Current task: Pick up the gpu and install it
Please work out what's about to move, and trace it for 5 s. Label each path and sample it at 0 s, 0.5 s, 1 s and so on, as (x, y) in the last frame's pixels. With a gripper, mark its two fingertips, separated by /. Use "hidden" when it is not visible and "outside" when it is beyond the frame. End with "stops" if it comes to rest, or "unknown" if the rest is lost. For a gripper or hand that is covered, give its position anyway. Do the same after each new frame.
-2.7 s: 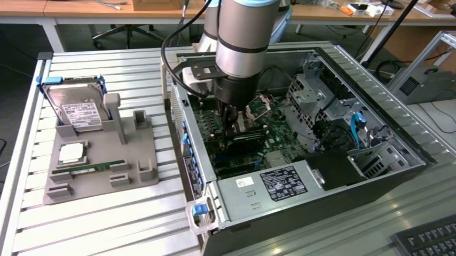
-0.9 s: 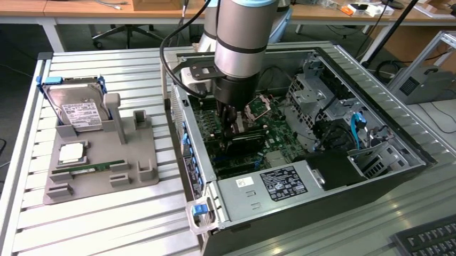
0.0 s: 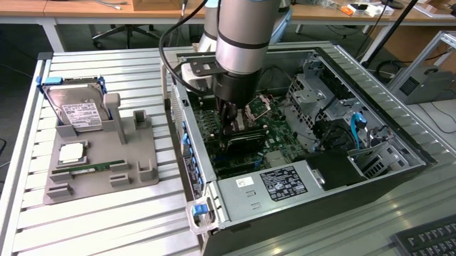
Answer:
gripper: (224, 135)/(224, 135) (224, 134)/(224, 134) (220, 131)/(220, 132) (215, 132)/(215, 132) (214, 134)/(214, 135) (215, 137)/(215, 137) (216, 137)/(216, 137) (205, 136)/(205, 137) stops

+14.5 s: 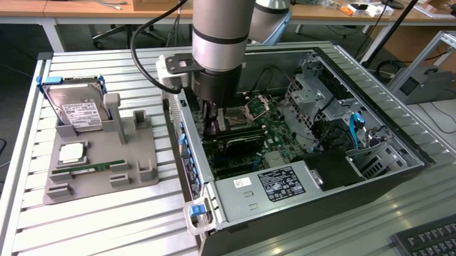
gripper: (208, 135)/(209, 136) (212, 135)/(212, 136) (214, 136)/(214, 136) (217, 137)/(217, 137) (219, 138)/(219, 138) (221, 138)/(221, 138) (225, 138)/(225, 138) stops

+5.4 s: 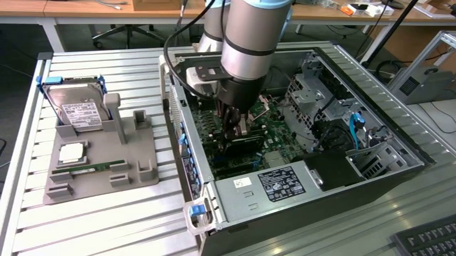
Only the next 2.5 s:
gripper: (225, 138)/(225, 139) (230, 137)/(230, 137) (239, 135)/(239, 136) (244, 134)/(244, 135) (248, 133)/(248, 134) (251, 133)/(251, 133)

